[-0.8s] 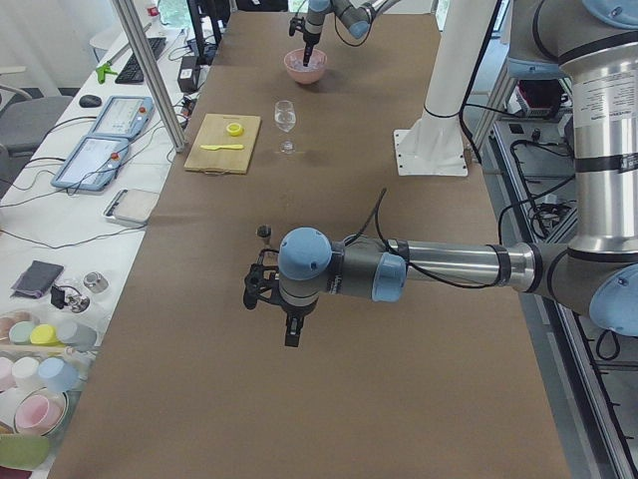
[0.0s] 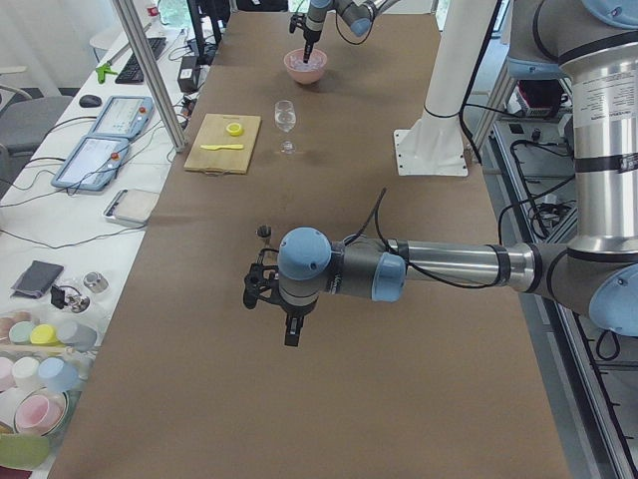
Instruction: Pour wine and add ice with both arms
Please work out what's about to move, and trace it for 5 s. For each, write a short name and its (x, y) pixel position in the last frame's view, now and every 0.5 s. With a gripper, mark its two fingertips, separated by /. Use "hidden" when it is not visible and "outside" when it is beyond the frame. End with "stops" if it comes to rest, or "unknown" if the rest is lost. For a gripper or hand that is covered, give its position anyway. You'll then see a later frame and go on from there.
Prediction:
clear ice cube: (305, 63) (297, 48) (292, 59) (290, 78) (283, 91) (279, 101) (281, 106) (283, 113) (285, 121) stops
robot's right gripper: (306, 63)/(307, 59) (298, 49)/(299, 46) (293, 61)/(294, 58) (291, 79)/(293, 76) (284, 92)/(287, 89) (280, 102)/(283, 98) (281, 103)/(284, 100) (281, 102)/(287, 95) (287, 94)/(295, 83) (292, 59)/(297, 50) (296, 32)/(297, 22)

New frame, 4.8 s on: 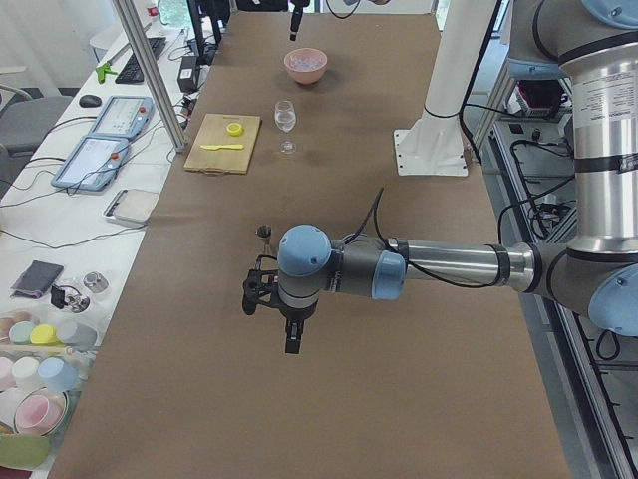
robot's left gripper: (292, 346)/(297, 309) (292, 344)/(296, 307) (292, 342)/(295, 305) (299, 348)/(301, 311) (302, 350)/(304, 313) (305, 352)/(307, 315) (306, 353)/(307, 315) (309, 358)/(309, 321) (310, 361)/(310, 323) (311, 362)/(311, 324) (315, 365)/(314, 327)
robot's right gripper: (293, 42)/(296, 32) (305, 21)/(304, 9) (321, 15)/(320, 4) (328, 18)/(327, 9) (334, 18)/(334, 8) (332, 12)/(332, 4) (330, 8)/(330, 0) stops

